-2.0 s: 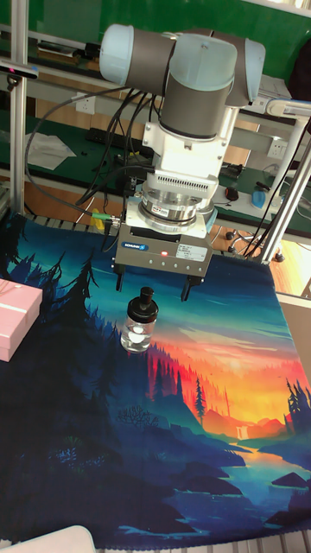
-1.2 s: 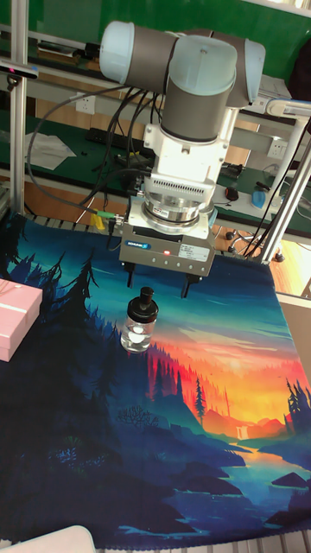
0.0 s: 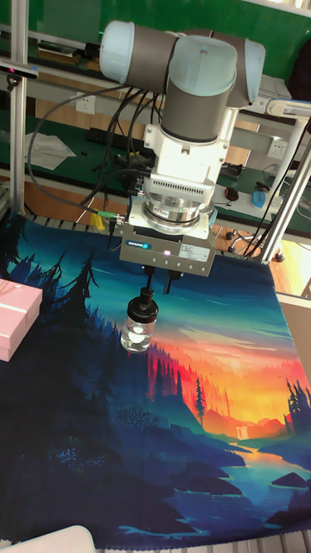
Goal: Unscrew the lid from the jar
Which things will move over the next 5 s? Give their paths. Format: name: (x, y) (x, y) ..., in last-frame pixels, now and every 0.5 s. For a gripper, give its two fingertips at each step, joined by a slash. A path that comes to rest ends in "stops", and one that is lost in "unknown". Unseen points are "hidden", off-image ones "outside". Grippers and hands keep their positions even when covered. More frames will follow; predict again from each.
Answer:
robot gripper: (147, 290)/(166, 294) (152, 291)/(160, 293) (151, 292)/(159, 293) (154, 295)/(162, 296) (158, 299)/(166, 300) (152, 301)/(159, 302) (145, 302)/(153, 304) (153, 305)/(161, 306) (161, 306)/(169, 307) (163, 304)/(171, 305) (161, 301)/(170, 302)

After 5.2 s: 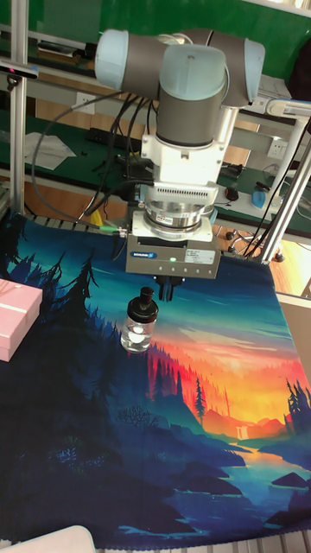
robot gripper: (161, 300)/(169, 301) (157, 299)/(165, 300) (153, 299)/(161, 299) (151, 298)/(159, 298) (151, 297)/(159, 296) (152, 292)/(160, 292) (151, 292)/(159, 292) (149, 299)/(156, 300) (146, 306)/(154, 307) (146, 309)/(154, 311) (148, 309)/(156, 311)

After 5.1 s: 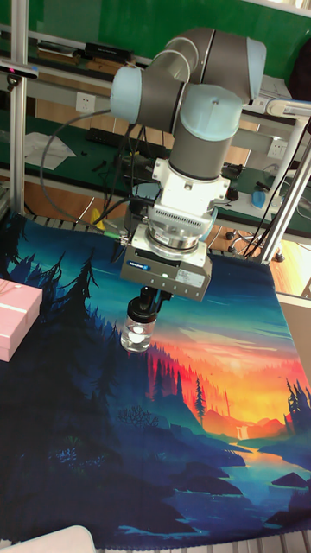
robot gripper: (148, 310)/(156, 312) (147, 302)/(155, 304) (146, 293)/(153, 294) (146, 285)/(157, 286) (146, 280)/(161, 279) (140, 284)/(162, 279) (139, 293)/(159, 286) (138, 298)/(156, 290) (138, 298)/(155, 289) stops

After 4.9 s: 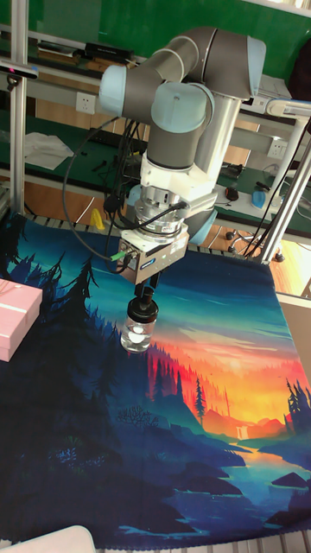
robot gripper: (138, 297)/(154, 288) (139, 298)/(152, 291) (139, 299)/(151, 293) (139, 301)/(151, 295) (139, 302)/(151, 296) (139, 302)/(150, 296) (139, 302)/(150, 295) (141, 302)/(150, 295) (141, 302)/(150, 295) (140, 303)/(148, 295) (139, 303)/(147, 295)

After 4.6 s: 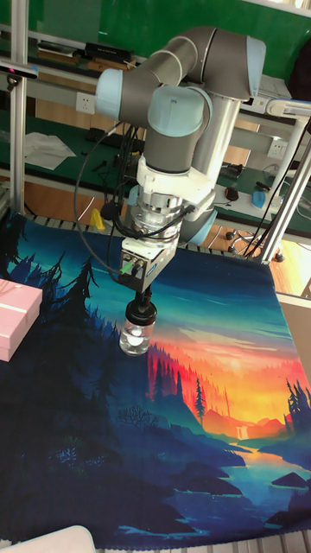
black lid with knob and attached spoon: (141, 312) (141, 312) (140, 312) (140, 313) (139, 314) (138, 314) (138, 310) (141, 300) (141, 299) (140, 302) (139, 304)
clear glass jar: (136, 335) (135, 336) (134, 337) (134, 338) (133, 339) stops
robot gripper: (139, 303)/(148, 295) (139, 304)/(147, 295) (139, 305)/(146, 295) (140, 305)/(144, 296) (140, 306)/(143, 296) (141, 306)/(142, 296) (141, 302)/(142, 292) (143, 291)/(145, 282) (143, 291)/(145, 281) (142, 293)/(144, 284) (140, 296)/(144, 286)

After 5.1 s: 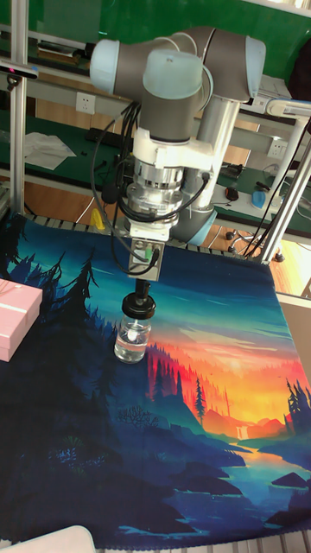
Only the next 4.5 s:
black lid with knob and attached spoon: (139, 305) (140, 308) (139, 308) (138, 305) (141, 307) (144, 311) (143, 309) (142, 308) stops
robot gripper: (140, 296)/(144, 287) (141, 299)/(145, 290) (140, 300)/(145, 290) (137, 296)/(146, 287) (137, 296)/(150, 289) (139, 298)/(155, 293) (138, 296)/(155, 293) (137, 293)/(155, 293) (136, 291)/(154, 293) (135, 291)/(153, 292)

